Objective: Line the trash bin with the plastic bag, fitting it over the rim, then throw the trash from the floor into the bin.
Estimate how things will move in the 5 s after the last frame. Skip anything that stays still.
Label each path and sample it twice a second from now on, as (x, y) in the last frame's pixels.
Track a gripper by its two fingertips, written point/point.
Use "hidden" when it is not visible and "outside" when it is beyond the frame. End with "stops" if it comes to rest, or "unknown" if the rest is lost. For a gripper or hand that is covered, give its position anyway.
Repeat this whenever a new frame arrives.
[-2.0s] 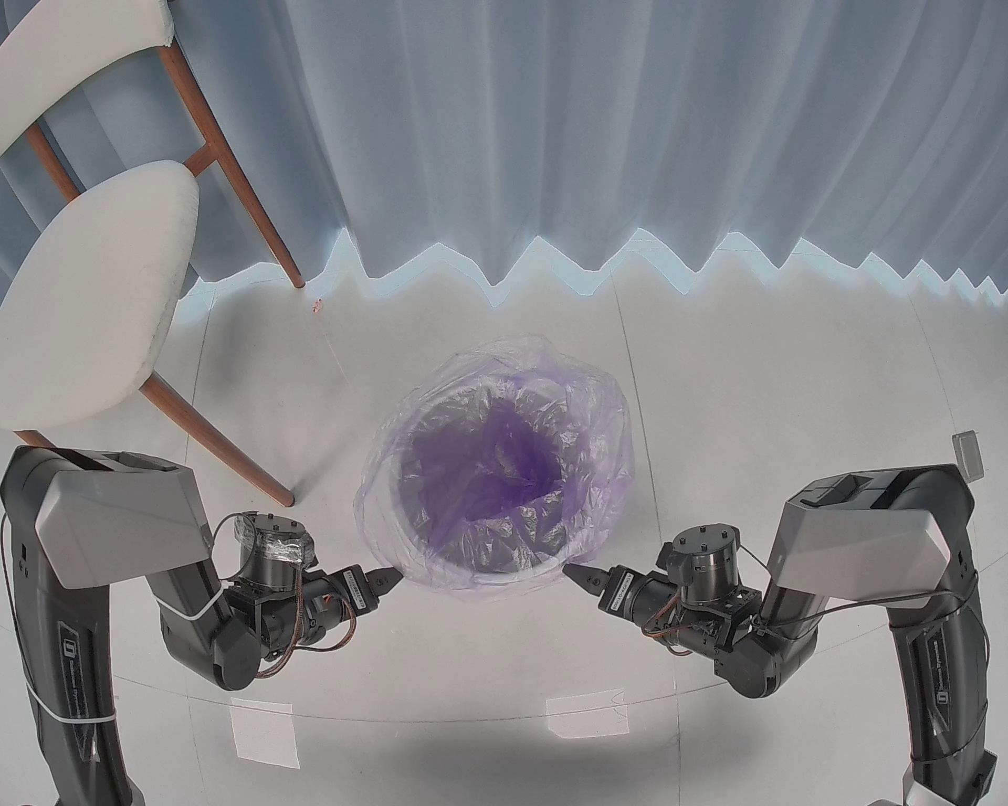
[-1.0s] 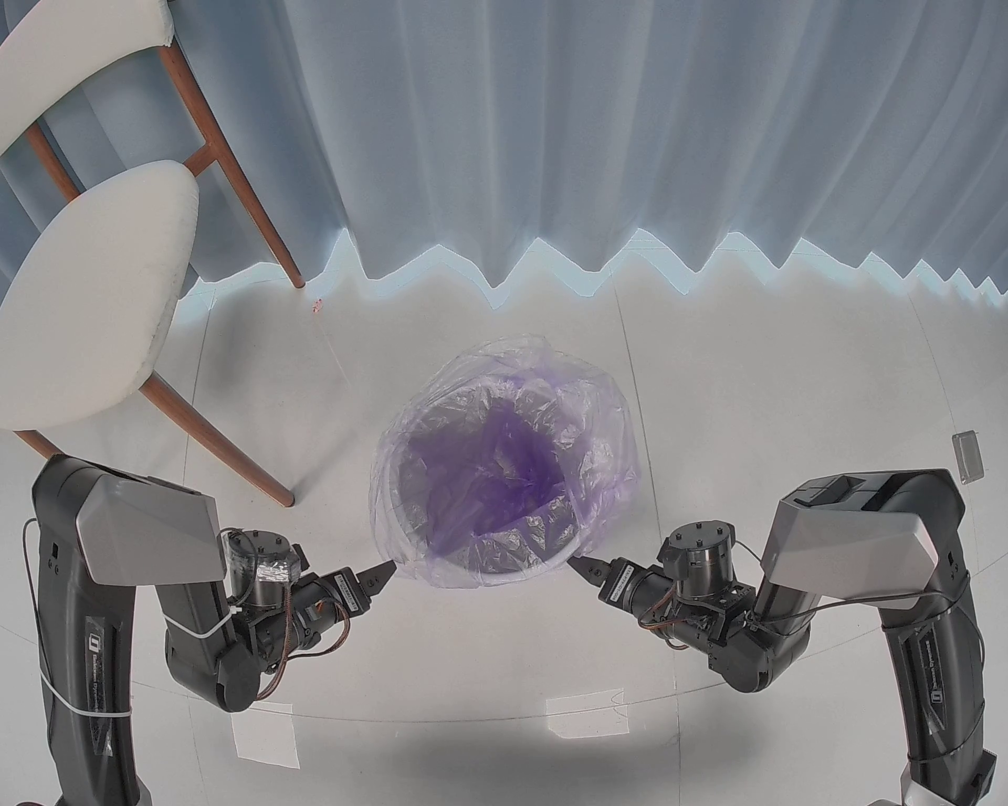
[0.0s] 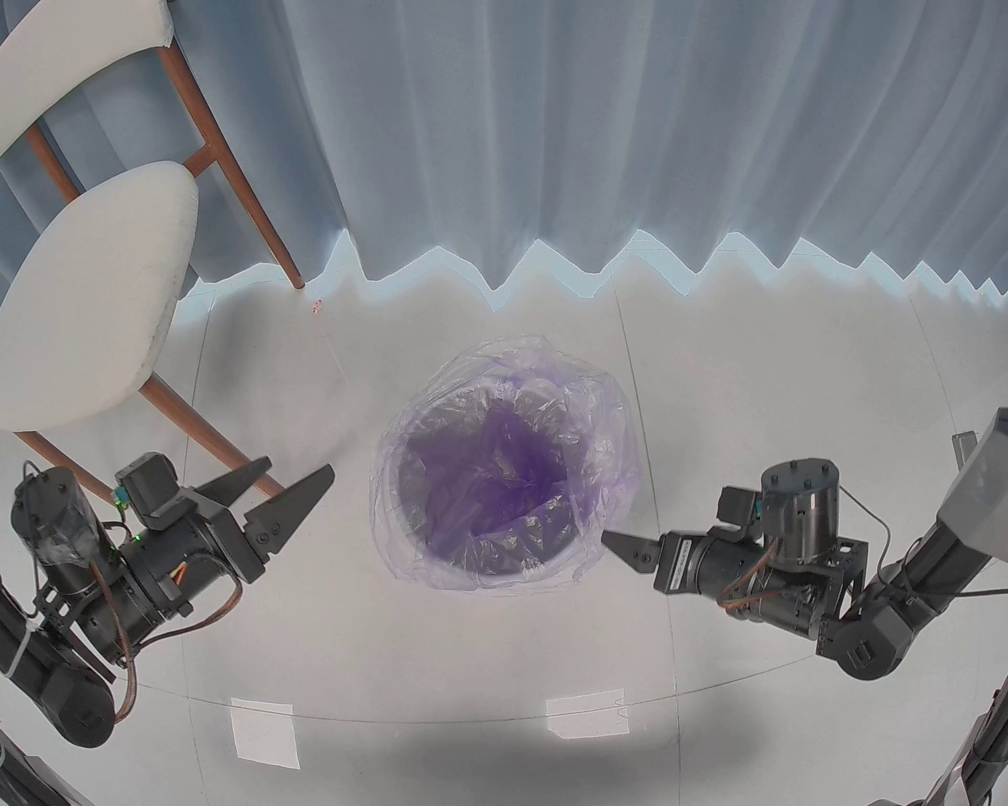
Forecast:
purple plastic bag: (504, 466) (504, 490) (504, 510) (506, 509) (508, 507) (510, 505) (514, 503) (517, 509) (510, 521) (509, 528) (513, 538)
round trash bin: (490, 477) (492, 503) (493, 524) (493, 524) (494, 524) (494, 523) (495, 523) (496, 523) (496, 523) (496, 529) (496, 544)
robot's left gripper: (264, 459)/(323, 471) (219, 378)/(277, 385) (221, 388)/(279, 401) (223, 394)/(282, 407) (226, 400)/(286, 415) (231, 409)/(292, 427) (236, 416)/(298, 438) (244, 429)/(309, 454) (258, 448)/(325, 478) (266, 462)/(334, 491) (269, 502)/(341, 540)
robot's right gripper: (610, 533)/(679, 535) (620, 481)/(694, 472) (594, 479)/(663, 468) (657, 441)/(660, 442) (617, 465)/(664, 469) (591, 468)/(637, 464) (647, 434)/(650, 435) (650, 458)/(652, 460) (633, 498)/(636, 499) (622, 519)/(666, 541) (691, 523)/(732, 541)

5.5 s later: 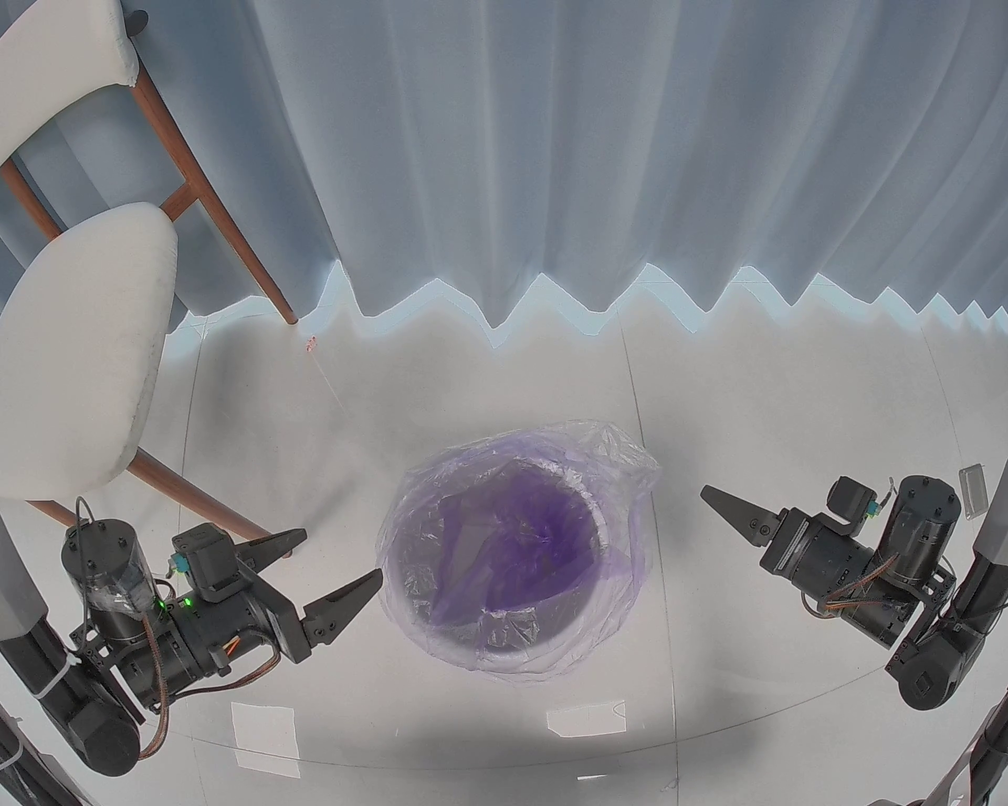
purple plastic bag: (517, 548) (517, 548) (517, 548) (510, 544) (504, 541) (502, 546) (503, 556) (506, 566) stops
robot's left gripper: (305, 533)/(377, 573) (369, 460)/(439, 493) (401, 473)/(453, 497) (407, 460)/(410, 461) (398, 451)/(400, 450) (393, 477)/(395, 475) (394, 503)/(395, 501) (395, 526)/(396, 524) (382, 546)/(403, 506) (347, 481)/(377, 443) (360, 377)/(404, 333)
robot's right gripper: (708, 496)/(747, 514) (716, 482)/(754, 500) (718, 478)/(755, 496) (718, 479)/(755, 497) (716, 480)/(754, 498) (716, 481)/(753, 499) (714, 482)/(752, 500) (707, 489)/(746, 505) (708, 488)/(747, 504) (709, 483)/(747, 499) (710, 478)/(749, 495)

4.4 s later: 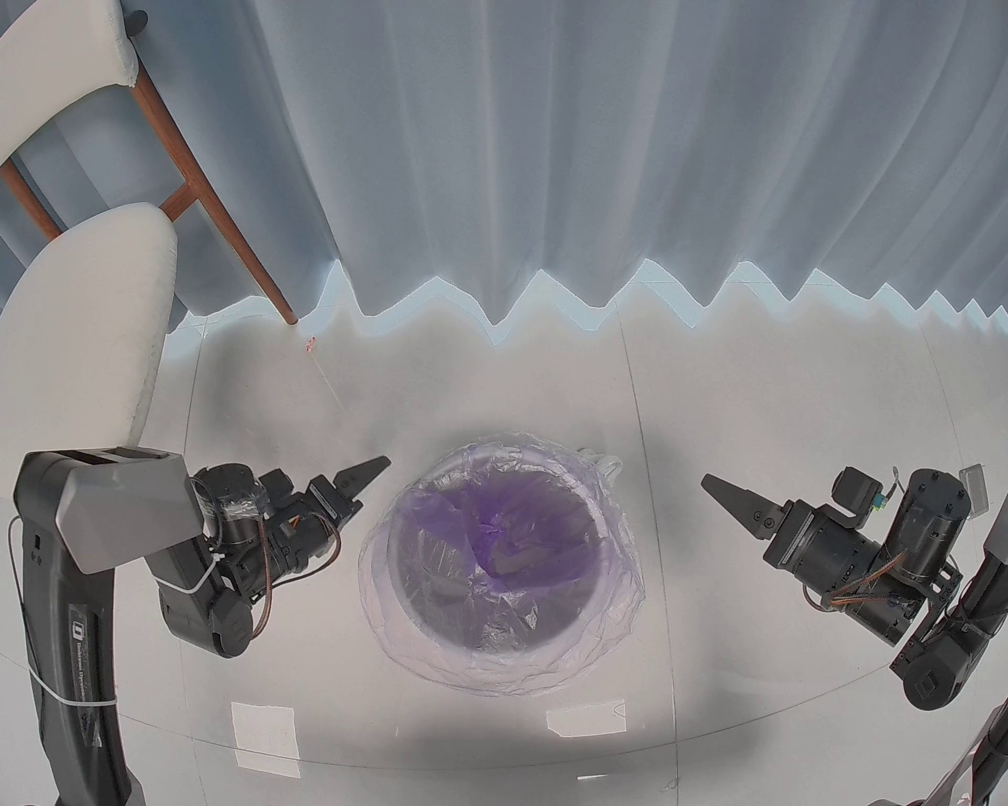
purple plastic bag: (501, 565) (501, 565) (501, 565) (501, 565) (501, 565) (501, 565) (501, 565) (501, 557) (501, 548) (499, 508) (498, 468)
round trash bin: (498, 556) (498, 556) (498, 556) (498, 556) (498, 556) (498, 556) (498, 556) (498, 547) (498, 537) (498, 497) (498, 457)
robot's left gripper: (358, 500)/(384, 460) (357, 385)/(400, 343) (326, 387)/(342, 317) (252, 518)/(245, 448) (204, 663)/(218, 641) (194, 786)/outside (113, 685)/(89, 763) (207, 507)/(217, 523) (363, 465)/(416, 459) (393, 507)/(451, 503) (409, 572)/(468, 568)
robot's right gripper: (709, 485)/(747, 501) (710, 479)/(748, 495) (718, 468)/(755, 482) (717, 469)/(753, 477) (726, 458)/(759, 466) (734, 449)/(764, 456) (740, 445)/(768, 452) (734, 454)/(764, 460) (713, 482)/(748, 485) (704, 493)/(742, 495) (713, 480)/(754, 489)

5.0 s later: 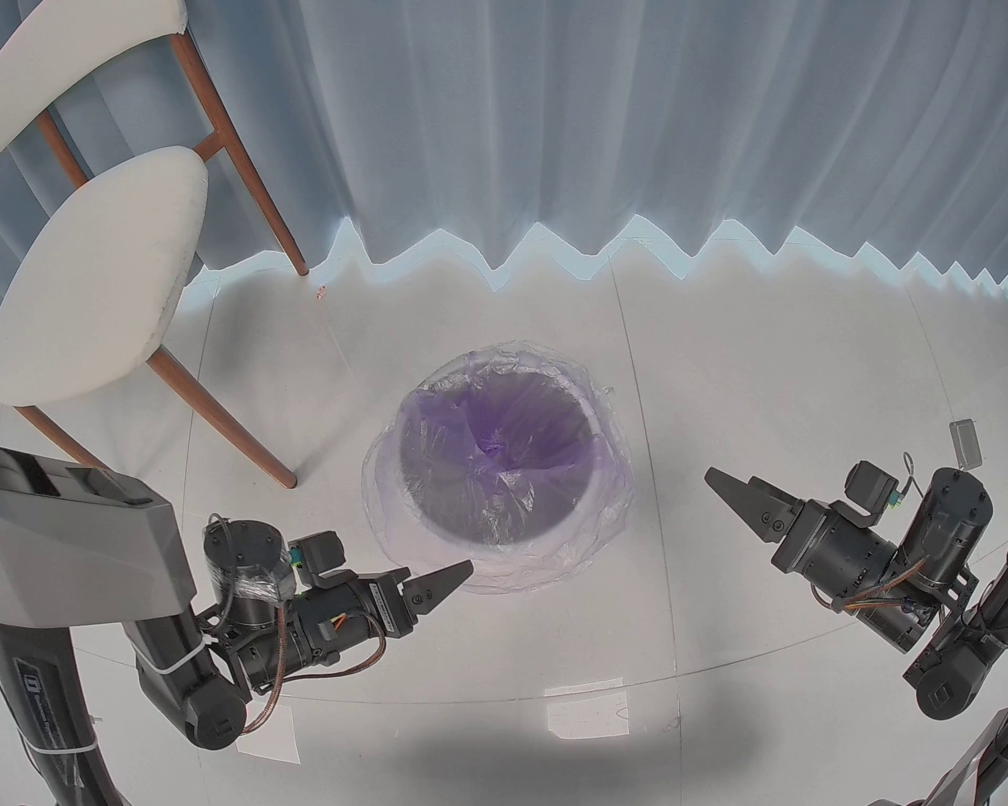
purple plastic bag: (498, 468) (497, 469) (497, 471) (497, 475) (500, 467) (498, 464) (498, 464) (498, 464) (502, 455) (507, 444) (507, 444)
round trash bin: (498, 457) (497, 458) (497, 460) (495, 465) (497, 458) (498, 455) (498, 455) (498, 455) (502, 447) (507, 438) (507, 439)
robot's left gripper: (409, 572)/(468, 568) (398, 612)/(460, 616) (410, 588)/(464, 572) (427, 572)/(477, 551) (432, 571)/(484, 552) (428, 568)/(481, 549) (416, 575)/(468, 555) (417, 573)/(469, 552) (412, 582)/(464, 562) (439, 557)/(487, 535) (441, 594)/(490, 570)
robot's right gripper: (713, 480)/(754, 489) (712, 482)/(753, 490) (711, 483)/(752, 491) (710, 484)/(752, 493) (708, 486)/(751, 494) (708, 487)/(750, 495) (709, 486)/(751, 494) (708, 487)/(750, 495) (711, 483)/(753, 492) (729, 465)/(769, 478) (724, 475)/(765, 488)

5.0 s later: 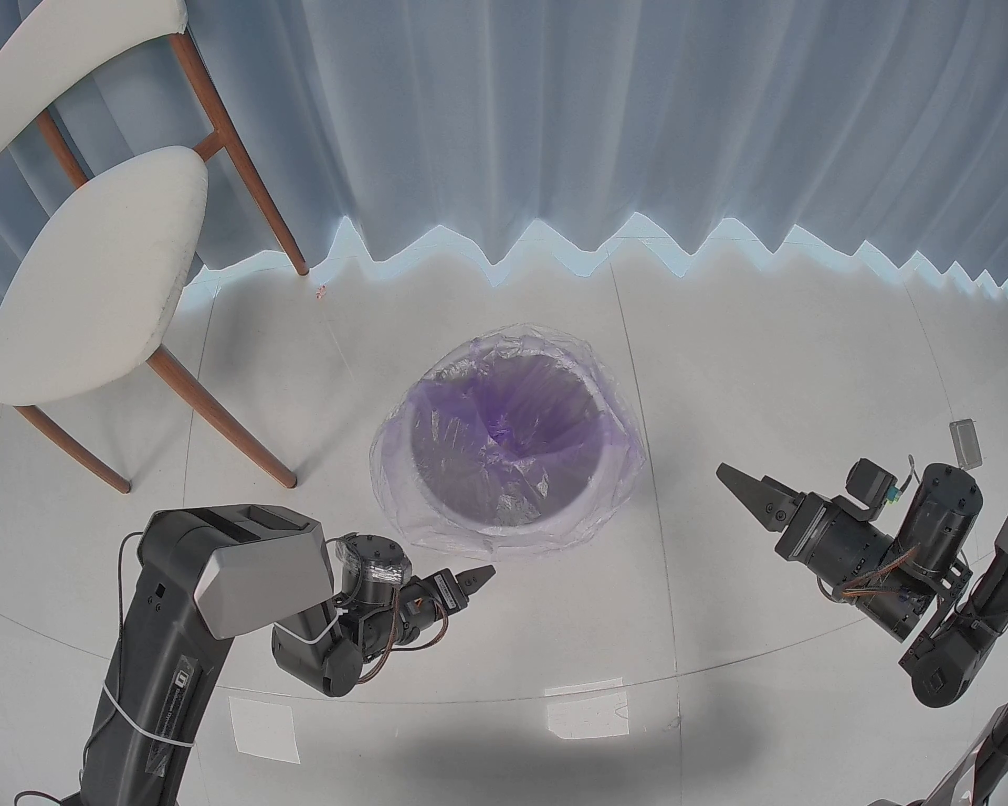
purple plastic bag: (507, 444) (507, 444) (507, 444) (506, 459) (505, 478) (504, 497) (503, 501) (503, 502) (504, 502) (479, 503) (414, 504)
round trash bin: (507, 439) (507, 439) (507, 439) (507, 455) (507, 474) (507, 494) (507, 497) (507, 497) (507, 497) (481, 498) (412, 500)
robot's left gripper: (441, 594)/(490, 570) (437, 576)/(486, 553) (391, 505)/(440, 487) (243, 337)/(266, 319) (162, 254)/(149, 237) (156, 253)/(135, 240) (160, 258)/(137, 246) (155, 248)/(131, 235) (152, 208)/(109, 149) (146, 192)/(99, 127) (135, 186)/(94, 122)
robot's right gripper: (724, 475)/(765, 488) (715, 490)/(758, 502) (677, 517)/(724, 525) (597, 514)/(652, 527) (542, 484)/(564, 490) (496, 540)/(500, 541) (464, 600)/(467, 600) (503, 537)/(507, 537) (666, 477)/(669, 478) (670, 522)/(676, 526) (626, 568)/(683, 575)

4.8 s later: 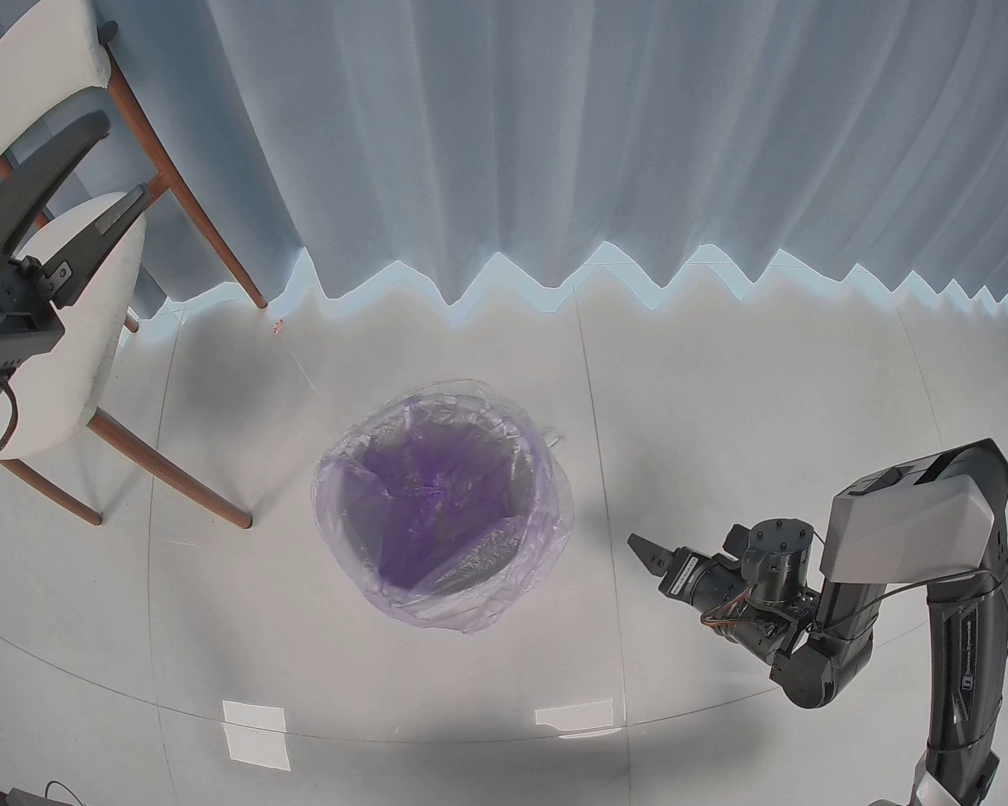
purple plastic bag: (443, 504) (372, 505) (363, 509) (355, 512) (398, 515) (437, 515) (443, 507) (434, 505) (424, 520) (421, 526) (421, 527)
round trash bin: (441, 499) (369, 501) (359, 504) (350, 508) (394, 510) (436, 510) (442, 504) (434, 504) (424, 519) (422, 526) (422, 527)
robot's left gripper: (140, 187)/(95, 122) (113, 195)/(87, 134) (103, 196)/(85, 133) (118, 233)/(94, 178) (120, 249)/(94, 199) (122, 244)/(92, 196) (118, 266)/(85, 224) (112, 266)/(77, 225) (114, 265)/(77, 225) (126, 275)/(84, 236) (124, 273)/(83, 235)
robot's right gripper: (633, 545)/(685, 563) (624, 588)/(686, 581) (654, 560)/(712, 561) (563, 588)/(627, 580) (507, 604)/(571, 591) (479, 611)/(542, 596) (472, 596)/(535, 583) (480, 587)/(543, 575) (505, 585)/(569, 576) (532, 571)/(594, 568) (529, 551)/(590, 557)

